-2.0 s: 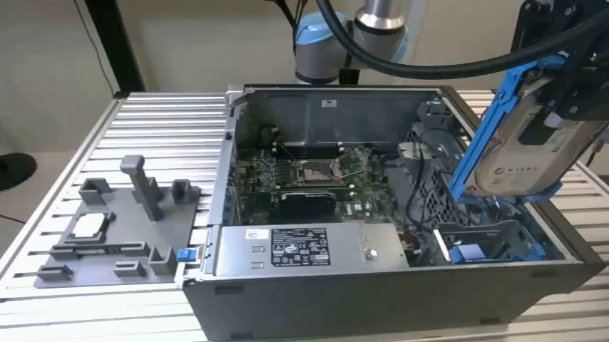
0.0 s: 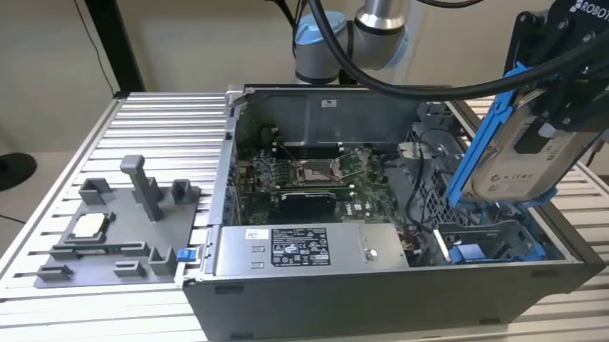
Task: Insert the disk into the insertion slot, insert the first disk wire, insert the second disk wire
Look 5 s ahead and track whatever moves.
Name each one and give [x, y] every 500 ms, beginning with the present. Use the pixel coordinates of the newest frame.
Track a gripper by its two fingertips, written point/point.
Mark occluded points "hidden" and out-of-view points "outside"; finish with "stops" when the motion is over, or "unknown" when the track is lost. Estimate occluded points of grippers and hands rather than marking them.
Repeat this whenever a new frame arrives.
hard disk in blue caddy: [529, 142] [527, 146] [526, 148] [525, 149] [525, 150] [526, 154] [527, 158] [529, 163] [529, 167] [530, 172] [530, 177]
gripper: [519, 141]/[519, 141] [516, 145]/[516, 145] [514, 148]/[514, 148] [514, 149]/[514, 149] [514, 149]/[514, 149] [513, 151]/[513, 151] [514, 155]/[514, 155] [517, 160]/[517, 160] [519, 166]/[519, 166] [521, 171]/[521, 171] [522, 176]/[522, 176]

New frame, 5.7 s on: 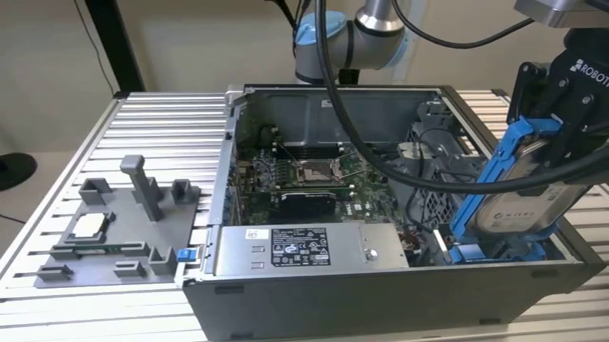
hard disk in blue caddy: [531, 183] [531, 184] [531, 184] [531, 184] [530, 183] [527, 179] [524, 176] [522, 175] [520, 179] [519, 183] [518, 187]
gripper: [522, 182]/[522, 182] [521, 183]/[521, 183] [521, 183]/[521, 183] [521, 183]/[521, 183] [519, 182]/[519, 182] [512, 173]/[512, 173] [512, 172]/[512, 172] [511, 171]/[511, 171] [510, 173]/[510, 173] [511, 179]/[511, 179] [509, 185]/[509, 185]

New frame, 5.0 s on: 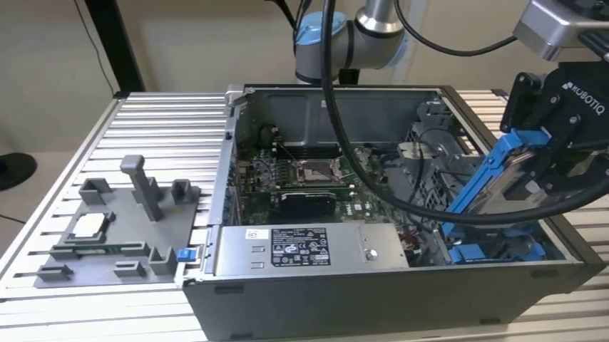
hard disk in blue caddy: [518, 187] [517, 193] [513, 197] [509, 202] [504, 208] [500, 214] [496, 218] [494, 222] [489, 229] [479, 245] [470, 258]
gripper: [509, 185]/[509, 185] [509, 190]/[509, 190] [506, 194]/[506, 194] [503, 199]/[503, 199] [499, 205]/[499, 205] [495, 210]/[495, 210] [492, 215]/[492, 215] [491, 216]/[491, 216] [491, 215]/[492, 217] [480, 181]/[517, 244] [480, 181]/[517, 244]

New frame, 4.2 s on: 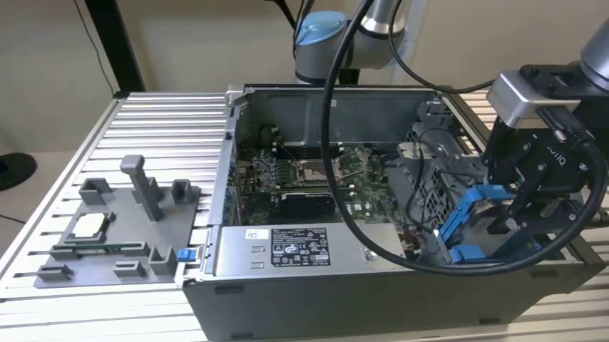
hard disk in blue caddy: [487, 232] [473, 254] [470, 258] stops
gripper: [480, 181]/[517, 244] [480, 181]/[517, 244] [481, 180]/[518, 243] [486, 171]/[526, 234] [487, 166]/[526, 228] [481, 157]/[519, 216] [478, 152]/[515, 208] [474, 146]/[509, 200] stops

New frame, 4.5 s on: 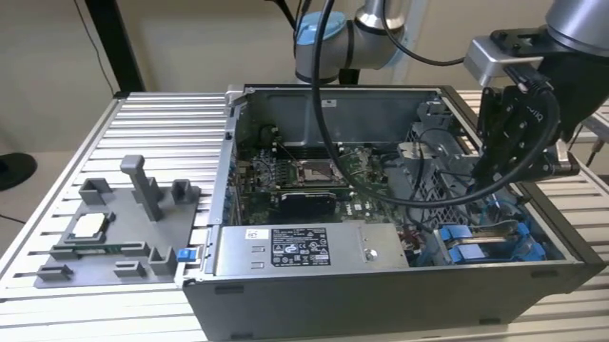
gripper: [474, 148]/[508, 202] [473, 150]/[507, 203] [484, 182]/[484, 182] [492, 193]/[492, 193] [501, 207]/[501, 207] [506, 214]/[506, 214] [517, 217]/[517, 217] [516, 220]/[516, 220] [509, 219]/[509, 219] stops

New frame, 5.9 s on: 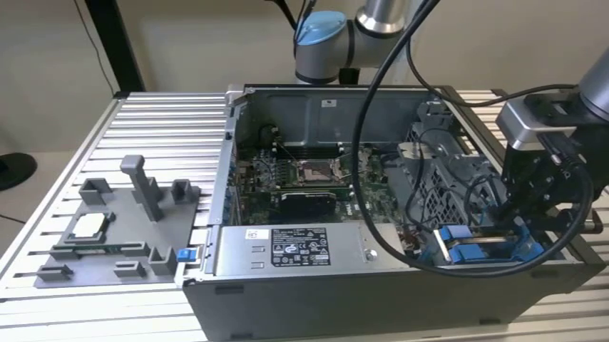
gripper: [506, 221]/[506, 221] [506, 221]/[506, 221] [506, 221]/[506, 221] [505, 220]/[505, 220] [504, 220]/[504, 220] [505, 221]/[505, 221] [504, 221]/[504, 221] [501, 224]/[501, 224] [500, 227]/[500, 227] [490, 196]/[520, 253] [492, 192]/[523, 250]

